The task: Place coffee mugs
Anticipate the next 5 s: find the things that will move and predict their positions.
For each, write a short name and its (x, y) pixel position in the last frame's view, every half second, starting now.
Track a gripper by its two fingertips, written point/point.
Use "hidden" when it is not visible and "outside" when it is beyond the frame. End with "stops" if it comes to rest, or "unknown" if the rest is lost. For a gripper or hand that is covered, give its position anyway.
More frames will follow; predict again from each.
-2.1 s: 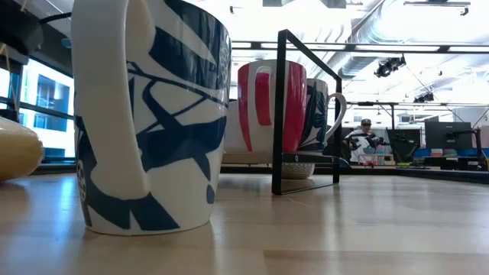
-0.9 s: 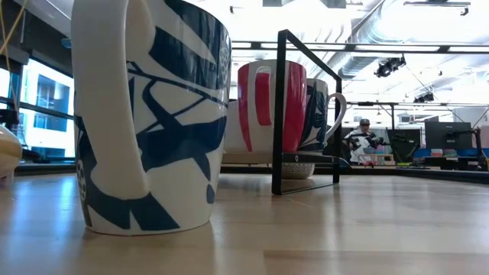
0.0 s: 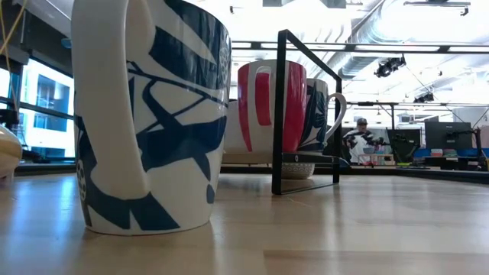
yellow mug: (0, 151) (1, 151) (3, 150) (5, 149) (7, 148) (14, 147) (27, 139) (6, 122) hidden hidden hidden
robot's left gripper: outside outside outside outside outside outside outside outside (23, 12)/(23, 11) (109, 17)/(109, 16) (158, 43)/(158, 42)

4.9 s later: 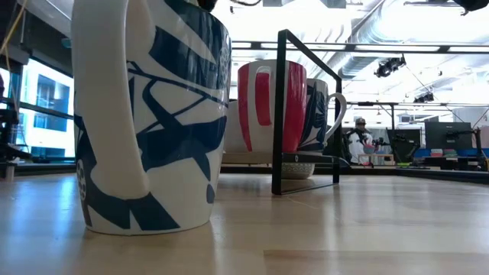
yellow mug: hidden hidden (206, 42) (215, 38) (210, 40) (199, 50) (193, 57) (193, 74) (193, 80) (194, 85) (196, 92)
robot's left gripper: (157, 37)/(157, 36) (167, 63)/(168, 62) (191, 36)/(191, 36) (201, 28)/(201, 28) (194, 29)/(194, 28) (175, 38)/(176, 38) (171, 41)/(171, 40) (169, 52)/(170, 51) (172, 56)/(173, 56) (172, 56)/(173, 56) (174, 65)/(174, 65)

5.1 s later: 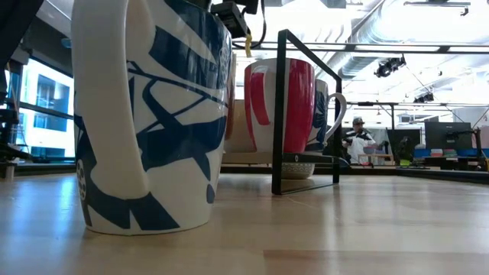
yellow mug: (196, 94) (203, 101) (215, 107) (217, 108) stops
robot's left gripper: (174, 66)/(175, 66) (179, 71)/(180, 71) (183, 75)/(186, 75) (188, 77)/(192, 76) (186, 77)/(195, 76) (195, 67)/(205, 64) (216, 21)/(222, 16) outside outside outside outside

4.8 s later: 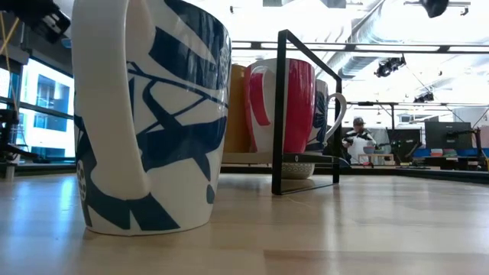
white mug with blue leaf pattern: (151, 112) (151, 112) (151, 112) (151, 112) (151, 112) (151, 112) (151, 112) (151, 112) (151, 112) (148, 112) (103, 103)
robot's left gripper: outside outside outside (135, 12)/(135, 12) (138, 9)/(138, 9) (137, 12)/(137, 12) (120, 8)/(120, 8) outside stops
robot's right gripper: outside (329, 0)/(331, 10) outside outside/(315, 5) outside outside outside outside/(169, 27) (154, 58)/(174, 86) (145, 97)/(167, 119) (129, 97)/(161, 118)

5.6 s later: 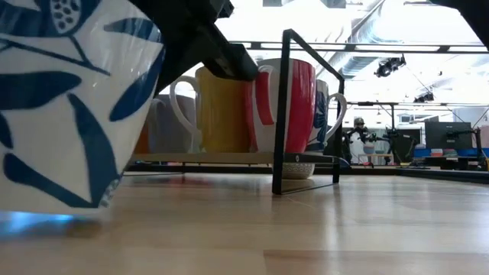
white mug with blue leaf pattern: (50, 92) (31, 78) (11, 64) (206, 71) (385, 78) (303, 73) (280, 86) (258, 99) (254, 105) (249, 110) (245, 117)
robot's right gripper: (133, 103)/(135, 104) (109, 90)/(110, 90) (79, 54)/(80, 54) (267, 95)/(267, 95) outside (353, 64)/(353, 64) (317, 70)/(317, 70) (324, 92)/(324, 92) (324, 95)/(325, 95) (312, 97)/(313, 97) (289, 98)/(307, 100)

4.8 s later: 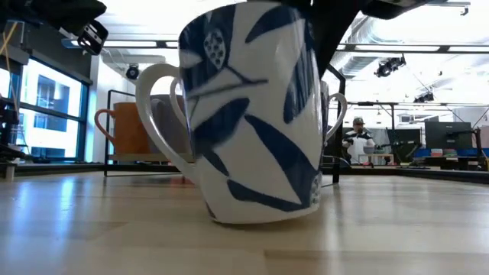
white mug with blue leaf pattern: (246, 114) (244, 120) (244, 120) (244, 120) (244, 120) (244, 120) (236, 119) (196, 113) (165, 108) (219, 103) (296, 95)
robot's right gripper: (299, 98)/(304, 99) (293, 98)/(319, 101) (284, 54)/(307, 61) outside/(263, 13) outside/(247, 31) (254, 96)/(255, 111) (244, 128)/(247, 135) (227, 126)/(228, 127) (96, 82)/(96, 82) (168, 107)/(168, 107) (271, 113)/(271, 113)

